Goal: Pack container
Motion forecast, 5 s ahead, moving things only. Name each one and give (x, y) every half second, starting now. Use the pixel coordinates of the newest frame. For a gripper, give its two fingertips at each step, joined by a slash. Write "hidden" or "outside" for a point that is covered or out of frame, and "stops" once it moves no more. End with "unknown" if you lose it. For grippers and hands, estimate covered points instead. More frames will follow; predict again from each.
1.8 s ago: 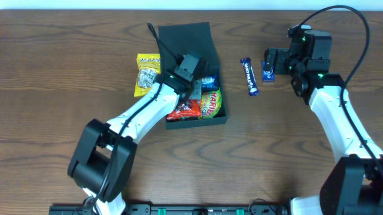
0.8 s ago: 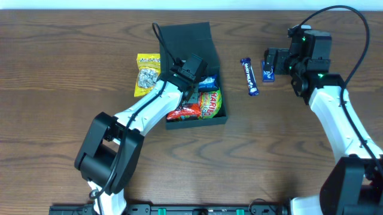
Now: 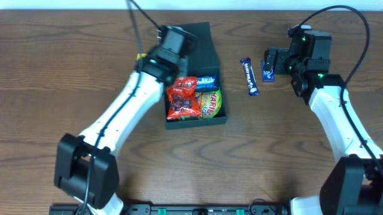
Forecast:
yellow candy bag: (149, 75) (149, 75) (148, 73) (148, 72) (148, 63) (150, 52) (181, 63) (203, 86) (205, 96) stops
left gripper: (169, 73)/(182, 75) (145, 73)/(161, 74) (137, 75)/(153, 75) (140, 76)/(152, 76) (139, 69)/(149, 69) (138, 61)/(149, 62) (169, 72)/(179, 73) (195, 88)/(206, 89) (197, 94)/(208, 94) (197, 97)/(206, 97) (198, 97)/(207, 97)

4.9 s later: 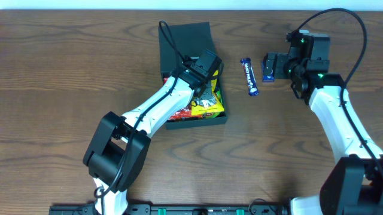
left gripper: (198, 97)/(207, 98) (200, 94)/(209, 95) (202, 91)/(211, 92) (203, 95)/(212, 96) (204, 96)/(212, 98) (206, 99)/(214, 102) (199, 96)/(208, 98) (187, 85)/(195, 87) (174, 74)/(183, 76) (170, 71)/(178, 73) (168, 71)/(175, 73)
right gripper: (266, 69)/(291, 71) (266, 69)/(291, 71) (266, 69)/(291, 71) (266, 69)/(291, 71) (266, 69)/(291, 71) (266, 69)/(291, 71) (266, 70)/(291, 72) (264, 72)/(289, 73) (263, 73)/(288, 74) (254, 79)/(273, 78) (244, 85)/(258, 83)

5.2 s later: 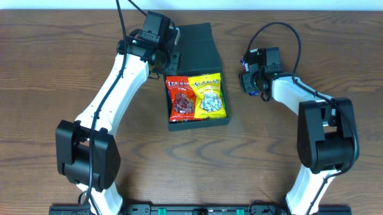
Dairy Milk chocolate bar: (250, 76) (250, 76) (250, 75) (241, 79) (218, 91) (198, 103) (197, 113) stops
left gripper: (168, 71)/(175, 73) (161, 68)/(168, 70) (154, 65)/(162, 66) (142, 60)/(150, 61) (121, 53)/(131, 54) (105, 48)/(115, 48) stops
right gripper: (245, 85)/(256, 83) (246, 84)/(257, 81) (247, 82)/(257, 80) (239, 86)/(248, 82) (219, 97)/(223, 89) (203, 108)/(203, 98) (205, 120)/(204, 105) (204, 121)/(203, 104) (199, 114)/(199, 105) (196, 116)/(196, 111) (196, 119)/(195, 115)

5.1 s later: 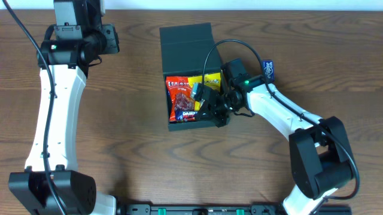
right gripper: (196, 119)/(195, 115) (193, 116)/(192, 112) (191, 114)/(191, 111) (192, 115)/(192, 112) (193, 117)/(192, 114) (206, 98)/(209, 95) (249, 73)/(262, 73) (261, 71)/(276, 71) (262, 73)/(276, 73) (263, 73)/(275, 73) (261, 74)/(272, 74)

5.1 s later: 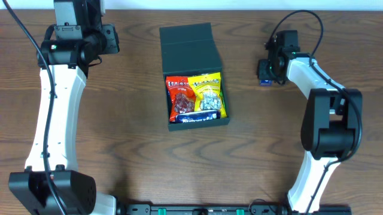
small blue Eclipse pack: (266, 74) (249, 78) (232, 83) (221, 86) (219, 90) (218, 93) stops
left gripper: (105, 48)/(115, 48) (102, 48)/(119, 47) (99, 49)/(122, 46) (97, 49)/(124, 46) (97, 49)/(124, 46) (102, 48)/(124, 46) (114, 47)/(121, 46) (136, 54)/(141, 51) (154, 64)/(156, 62) (161, 64)/(163, 61) (164, 62)/(166, 59)
right gripper: (260, 74)/(272, 74) (243, 79)/(255, 77) (227, 84)/(239, 81) (215, 88)/(228, 84) (211, 89)/(228, 86) (211, 85)/(232, 82) (221, 75)/(236, 73) (237, 66)/(246, 66) (227, 58)/(229, 61) (217, 49)/(219, 51) (221, 52)/(222, 54)

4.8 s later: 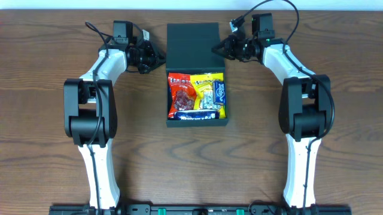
dark green box with hinged lid: (196, 76) (196, 76) (196, 76) (195, 69) (196, 80) (197, 90) (197, 96) stops
left gripper: (164, 62)/(166, 59) (165, 62)/(166, 59) (165, 62)/(166, 59) (163, 59)/(165, 56) (161, 60)/(163, 57) (159, 61)/(160, 58) (154, 69)/(155, 66) (142, 91)/(143, 87) (131, 148)/(133, 143) (133, 186)/(140, 168) (136, 202)/(151, 167)
right gripper: (212, 49)/(213, 51) (235, 56)/(236, 58) (224, 59)/(226, 62) (221, 43)/(223, 50) (222, 50)/(223, 55) (222, 58)/(224, 61) (225, 57)/(227, 60) (228, 56)/(230, 60) (217, 102)/(222, 108) (231, 165)/(241, 178) (230, 182)/(245, 205)

